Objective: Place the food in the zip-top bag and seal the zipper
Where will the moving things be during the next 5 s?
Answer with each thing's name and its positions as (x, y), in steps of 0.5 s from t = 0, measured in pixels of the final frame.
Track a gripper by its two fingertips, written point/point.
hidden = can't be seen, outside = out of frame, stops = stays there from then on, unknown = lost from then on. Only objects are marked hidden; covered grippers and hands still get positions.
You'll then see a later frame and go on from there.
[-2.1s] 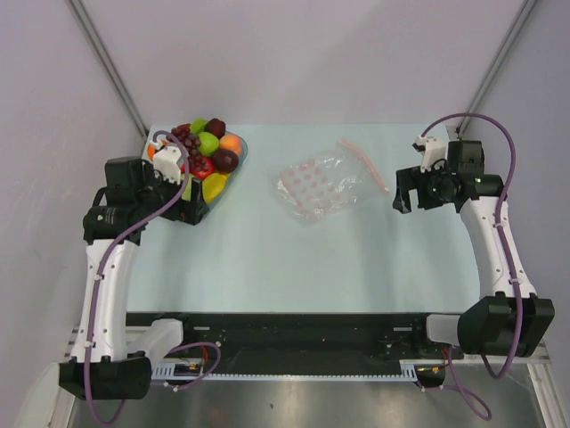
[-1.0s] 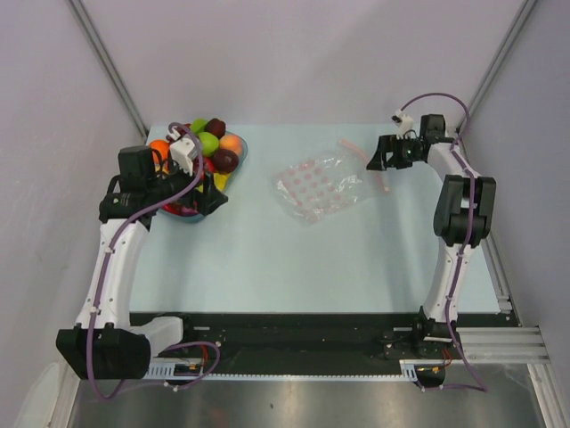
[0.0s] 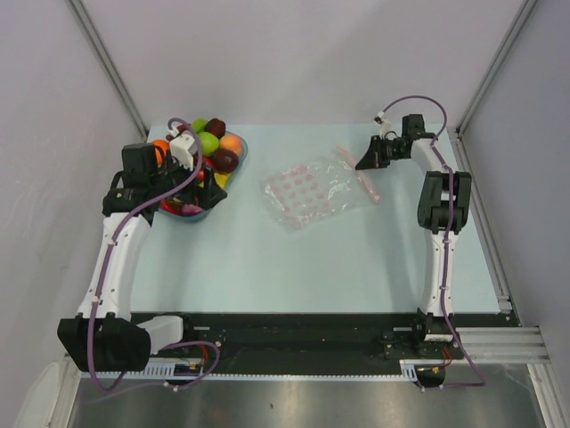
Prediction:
clear zip-top bag with pink dots: (318, 190) (337, 178) (345, 183) (330, 185) (324, 185) (320, 187) (319, 191) (318, 194) (312, 199) (317, 217) (319, 206)
robot's left gripper: (202, 182)/(227, 193) (219, 155)/(242, 163) (247, 190)/(264, 186) (264, 194)/(279, 184) (281, 187)/(296, 177) (293, 190)/(300, 185) (298, 191)/(298, 191) (300, 192)/(300, 192) (284, 197)/(284, 197) (263, 197)/(270, 199) (172, 158)/(196, 155)
robot's right gripper: (357, 168)/(357, 168) (381, 105)/(381, 105) (324, 184)/(324, 184) (304, 186)/(304, 186) (299, 190)/(299, 190) (302, 195)/(302, 195) (310, 189)/(323, 179) (303, 199)/(317, 186) (325, 184)/(325, 184) (315, 198)/(315, 198) (307, 188)/(307, 188)

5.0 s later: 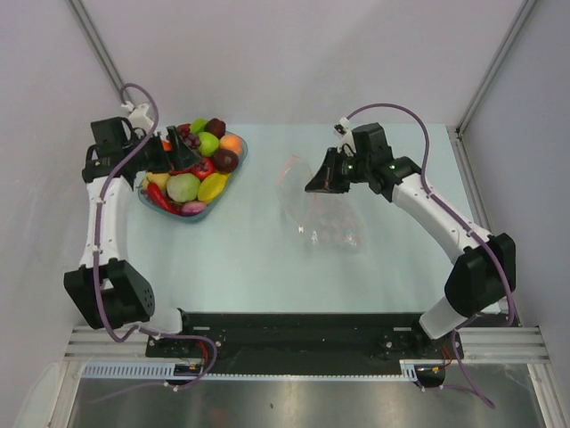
clear zip-top bag with pink dots: (319, 207) (320, 202) (324, 198) (325, 197) (324, 196) (313, 192) (299, 189) (304, 193) (303, 201) stops
bunch of purple grapes: (188, 144) (188, 144) (188, 144) (188, 145) (187, 142) (201, 135) (229, 136) (258, 173) (266, 188) (265, 197) (259, 206)
robot's left gripper: (177, 161)/(201, 158) (150, 135)/(176, 126) (173, 145)/(197, 137) (180, 145)/(196, 139) (187, 133)/(187, 133) (182, 97)/(182, 97) (248, 113)/(248, 113) (275, 161)/(275, 161) (275, 165)/(275, 165) (269, 180)/(269, 180) (264, 186)/(267, 185)
robot's right gripper: (307, 189)/(307, 189) (307, 183)/(307, 183) (312, 180)/(312, 180) (313, 181)/(313, 181) (313, 181)/(313, 181) (301, 174)/(301, 174) (291, 175)/(291, 175) (290, 175)/(290, 175) (280, 186)/(280, 186) (279, 190)/(279, 190) (270, 186)/(270, 186)

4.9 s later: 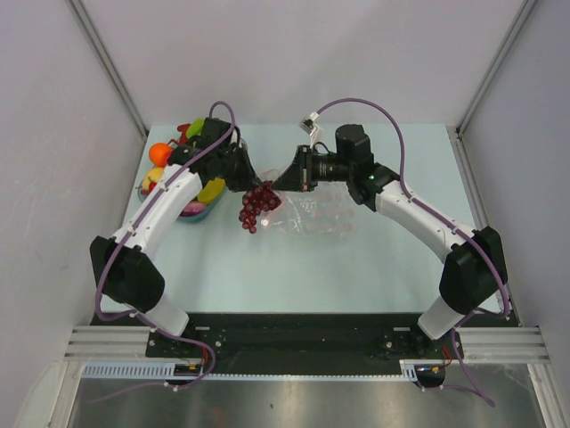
clear zip-top bag with pink dots: (305, 204) (304, 202) (290, 203) (278, 201) (281, 207) stops
bunch of purple grapes: (258, 204) (260, 211) (266, 196) (267, 177) (267, 191) (284, 212) (294, 220) stops
robot's left gripper: (262, 186)/(262, 186) (273, 191)/(273, 191) (274, 168)/(274, 168) (274, 152)/(274, 152) (267, 186)/(267, 186) (263, 190)/(275, 209) (233, 171)/(253, 184) (256, 199)/(257, 199) (245, 184)/(252, 187) (163, 147)/(192, 146) (161, 165)/(188, 164)
robot's right gripper: (271, 187)/(271, 187) (273, 185)/(273, 185) (281, 193)/(281, 193) (272, 183)/(272, 183) (275, 180)/(275, 180) (275, 179)/(275, 179) (280, 178)/(280, 178) (286, 185)/(286, 185) (306, 195)/(306, 195) stops

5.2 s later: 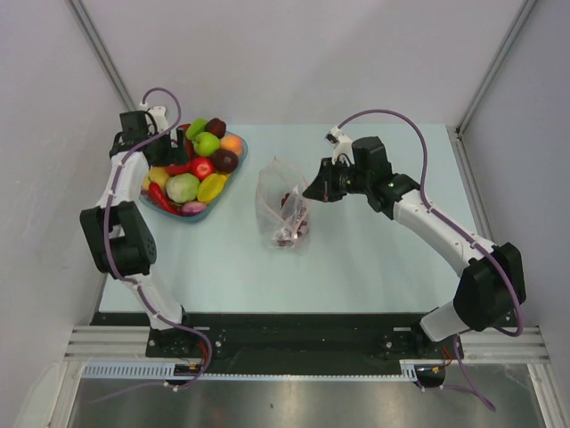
red apple: (177, 162) (182, 160) (188, 142) (263, 151) (270, 206) (278, 221) stops
pale green cabbage: (183, 187) (183, 187) (183, 187) (183, 187) hidden (183, 187) (183, 187) (183, 187) (180, 183) (196, 158) (239, 149)
robot's left gripper: (162, 160)/(189, 159) (176, 159)/(192, 160) (173, 137)/(192, 139) (260, 152)/(274, 165) (256, 174)/(278, 190) (186, 159)/(213, 168) (180, 176)/(196, 198) (180, 175)/(191, 199) (181, 184)/(183, 190) (177, 141)/(183, 149) (239, 168)/(246, 166)
robot's right gripper: (305, 194)/(305, 194) (304, 194)/(304, 194) (304, 194)/(304, 194) (297, 192)/(297, 192) (296, 188)/(296, 188) (305, 183)/(305, 183) (306, 187)/(306, 187) (306, 188)/(306, 188) (306, 187)/(306, 187) (301, 188)/(301, 188) (293, 186)/(293, 186)

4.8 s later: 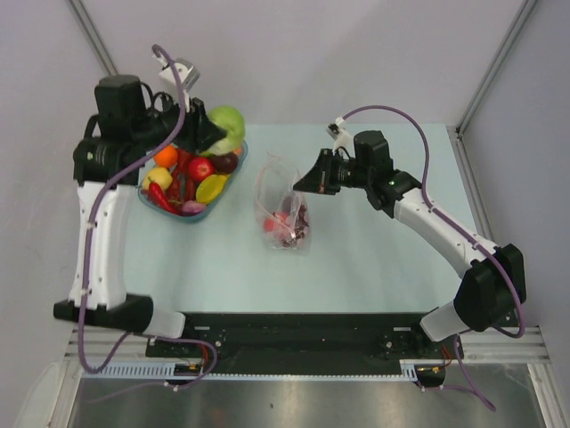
pale green cabbage: (224, 129) (260, 176) (275, 189) (285, 190) (291, 192) stops
yellow starfruit: (212, 187) (212, 187) hidden hidden hidden (211, 188) (208, 189) (205, 187) (241, 172) (290, 162) (280, 216)
robot's left gripper: (213, 125)/(223, 130) (263, 187)/(271, 184) (265, 187)/(275, 185) (264, 178)/(293, 177) (219, 136)/(250, 141) (199, 172)/(226, 182) (200, 184)/(223, 193) (198, 189)/(208, 192) (196, 161)/(205, 164) (282, 160)/(289, 169) (270, 165)/(289, 183)
robot's right gripper: (295, 187)/(295, 187) (291, 187)/(291, 187) (288, 189)/(288, 189) (293, 177)/(293, 177) (307, 174)/(307, 174) (310, 180)/(310, 180) (310, 180)/(310, 180) (310, 181)/(310, 181) (310, 181)/(310, 181) (305, 180)/(305, 180) (307, 176)/(307, 176)

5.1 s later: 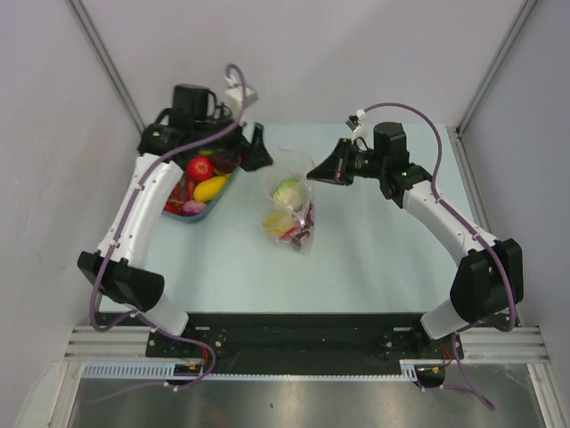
dark maroon round fruit: (224, 161) (224, 161) (224, 161) (224, 162) (224, 163) (220, 159) (238, 143) (272, 176) (273, 198) stops
robot's left gripper: (250, 146)/(272, 161) (200, 140)/(227, 141) (205, 163)/(229, 149) (216, 172)/(237, 157) (217, 169)/(234, 157) (212, 167)/(228, 154) (220, 148)/(240, 142) (260, 180)/(279, 185) (239, 144)/(270, 152) (197, 145)/(225, 154) (195, 138)/(218, 152)

